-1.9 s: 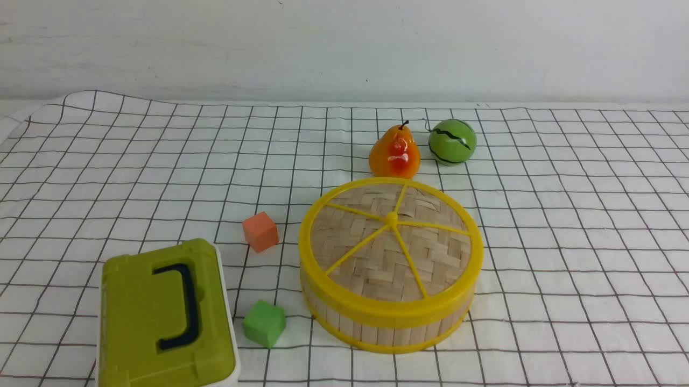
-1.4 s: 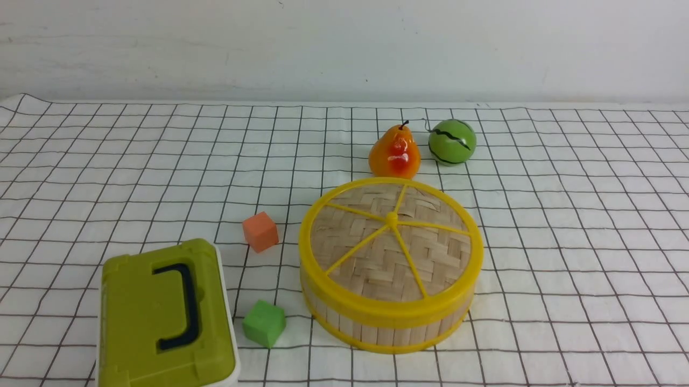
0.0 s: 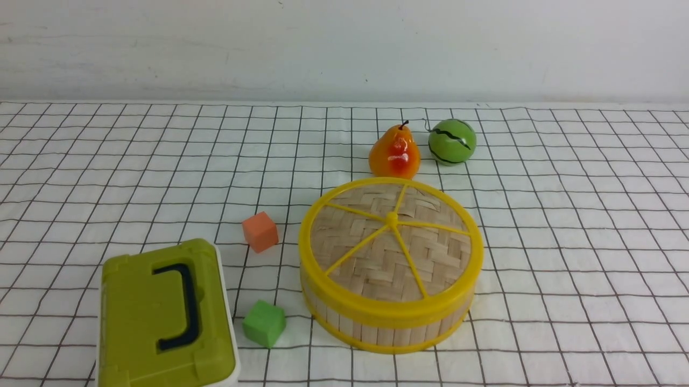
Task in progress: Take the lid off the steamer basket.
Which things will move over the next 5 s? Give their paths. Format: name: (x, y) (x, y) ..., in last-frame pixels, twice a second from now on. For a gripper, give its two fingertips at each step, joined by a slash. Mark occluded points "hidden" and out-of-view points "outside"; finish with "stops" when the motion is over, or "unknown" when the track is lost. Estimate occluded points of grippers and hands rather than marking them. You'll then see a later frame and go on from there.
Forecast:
robot's right gripper: outside outside outside (663, 243)/(664, 242) (485, 213)/(486, 212) (390, 210)/(411, 195) (372, 221)/(394, 208) (378, 217)/(388, 211) (376, 226)/(397, 215) (381, 228)/(395, 221) (371, 224)/(396, 212)

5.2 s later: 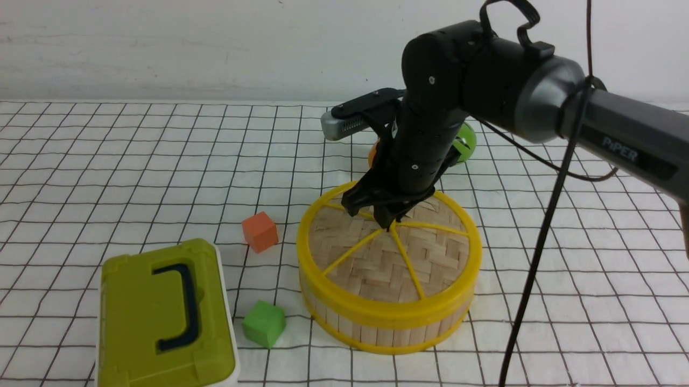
woven steamer lid with yellow rim: (390, 250) (439, 180) (561, 193) (638, 271) (620, 303) (616, 311) stops
robot's right gripper: (380, 222)/(389, 218) (397, 162)/(407, 157) (622, 99)/(636, 96) (631, 234)/(643, 234) (609, 269)/(622, 269) (610, 238)/(646, 240) outside outside outside outside outside

